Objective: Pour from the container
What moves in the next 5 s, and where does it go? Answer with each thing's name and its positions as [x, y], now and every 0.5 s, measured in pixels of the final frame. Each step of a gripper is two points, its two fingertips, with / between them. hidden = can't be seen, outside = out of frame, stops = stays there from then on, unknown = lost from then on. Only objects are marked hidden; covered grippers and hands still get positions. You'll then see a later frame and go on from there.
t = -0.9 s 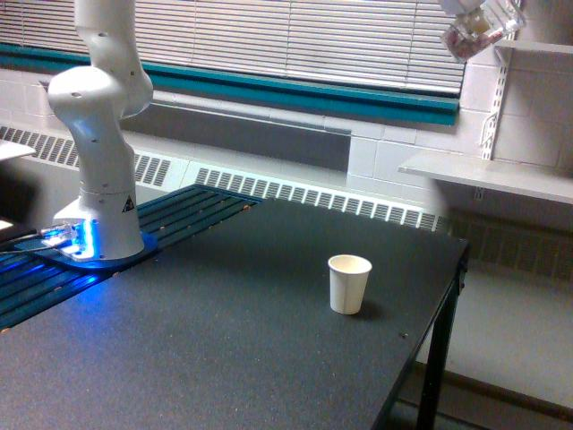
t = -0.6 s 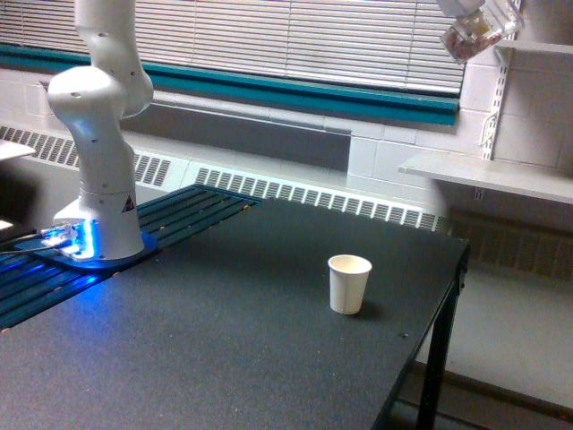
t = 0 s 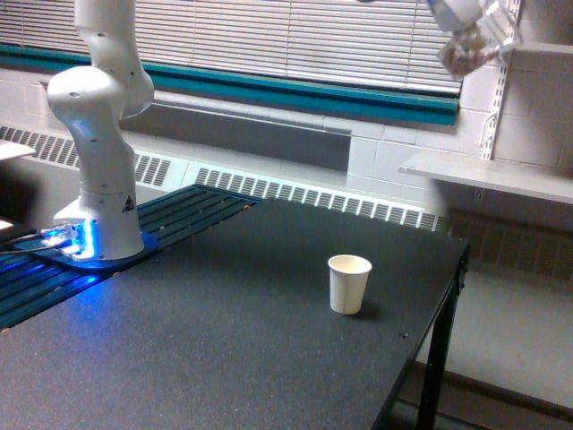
clear plastic container: [480, 42] [456, 95] [420, 144] [393, 173] [365, 201] [342, 224] [325, 238] [319, 243] [322, 243] stops
red and white beads: [462, 61] [438, 116] [406, 165] [379, 191] [351, 218] [327, 239] [312, 253] stops
gripper: [476, 46]/[475, 46] [452, 101]/[451, 101] [417, 148]/[417, 148] [386, 182]/[386, 182] [365, 202]/[365, 202] [341, 226]/[341, 225] [325, 240]/[325, 239] [318, 246]/[318, 245] [320, 247]/[320, 246] stops

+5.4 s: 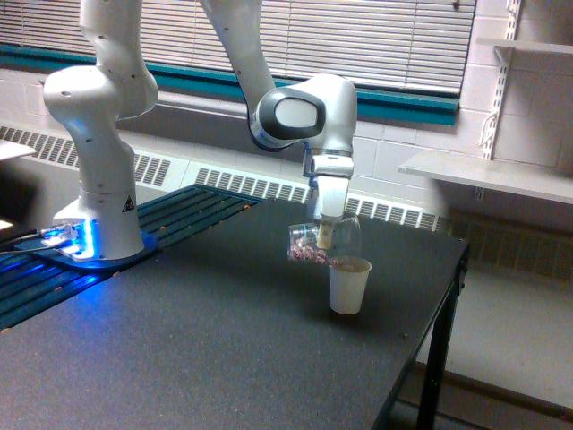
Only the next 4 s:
red and white beads: [309, 254] [312, 250] [314, 248] [311, 249] [308, 249] [309, 246] [316, 245] [333, 257] [349, 278]

